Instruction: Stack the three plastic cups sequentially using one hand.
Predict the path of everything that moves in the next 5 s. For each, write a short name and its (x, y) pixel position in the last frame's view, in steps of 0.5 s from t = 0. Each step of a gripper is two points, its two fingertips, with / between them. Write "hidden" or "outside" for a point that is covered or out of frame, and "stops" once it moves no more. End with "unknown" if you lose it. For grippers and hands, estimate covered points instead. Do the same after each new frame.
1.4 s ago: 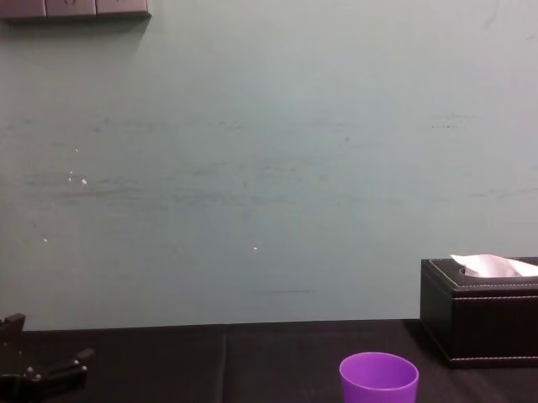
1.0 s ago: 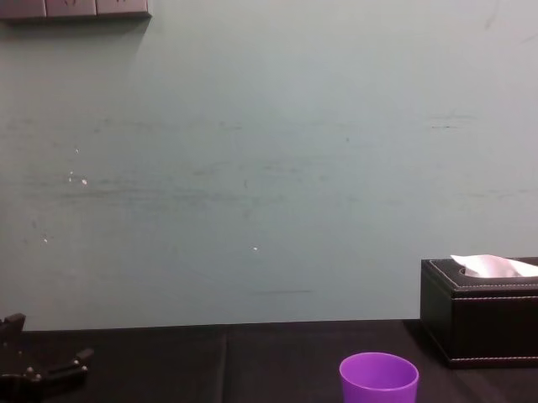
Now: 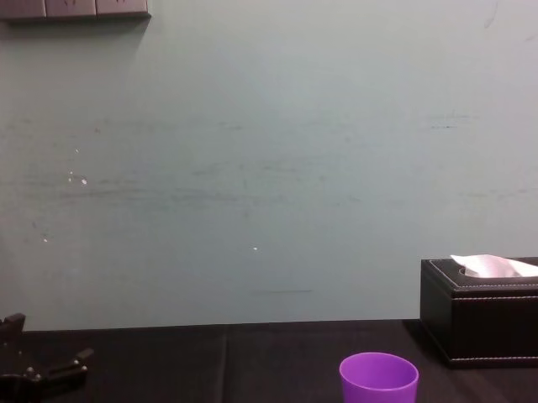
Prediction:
blue plastic cup: hidden hidden (483, 308) (451, 308) (396, 309) (377, 320) (377, 334) (378, 366) (378, 395) stops
right gripper: outside outside (448, 311)/(501, 284) (416, 311)/(464, 284) (363, 313)/(402, 285) (345, 324)/(381, 295) (345, 338)/(381, 307) (344, 343)/(385, 307) (343, 345)/(390, 304) (352, 345)/(399, 302) (407, 348)/(450, 303)

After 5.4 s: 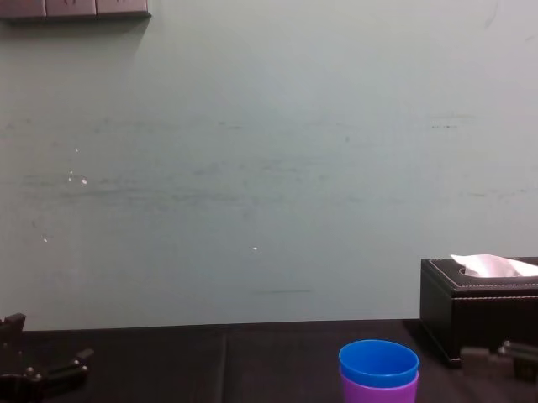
yellow-green plastic cup: hidden hidden hidden hidden hidden hidden hidden hidden hidden (415, 306) (409, 295)
right gripper: (466, 361)/(514, 314) (480, 396)/(534, 360) outside outside outside outside outside outside outside (385, 307)/(432, 275) (379, 295)/(423, 265)

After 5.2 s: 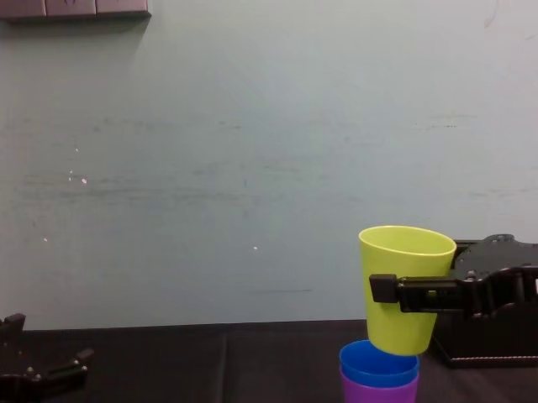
yellow-green plastic cup: (404, 287) (389, 292) (379, 302) (378, 310) (381, 323) (381, 349) (379, 378) (379, 383) stops
right gripper: (375, 287)/(417, 259) (362, 292)/(400, 265) (352, 303)/(389, 274) (351, 310)/(388, 280) (354, 324)/(391, 293) (353, 332)/(391, 299) (351, 334)/(391, 296) (351, 335)/(392, 296) (395, 319)/(437, 284) (453, 319)/(497, 289) (477, 326)/(523, 298)

